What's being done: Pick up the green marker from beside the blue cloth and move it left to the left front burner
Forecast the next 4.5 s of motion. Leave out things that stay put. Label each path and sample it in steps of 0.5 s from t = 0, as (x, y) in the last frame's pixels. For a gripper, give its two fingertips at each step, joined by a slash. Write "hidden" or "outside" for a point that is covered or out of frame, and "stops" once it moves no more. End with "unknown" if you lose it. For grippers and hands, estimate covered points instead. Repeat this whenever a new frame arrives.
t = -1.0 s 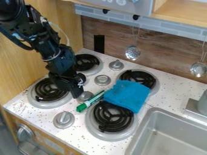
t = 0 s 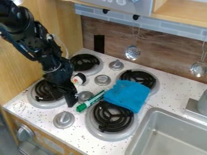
green marker: (92, 100) (92, 100) (92, 100) (92, 100) (91, 100) (92, 97) (93, 93) (85, 84) (80, 83) (78, 86)
black robot gripper: (71, 106)/(57, 98) (74, 109)/(60, 101) (80, 111)/(66, 103) (84, 112)/(70, 104) (83, 112)/(73, 106) (82, 110)/(76, 106) (83, 108)/(77, 104) (76, 100)/(71, 96) (72, 98)/(66, 95) (70, 100)/(64, 97)

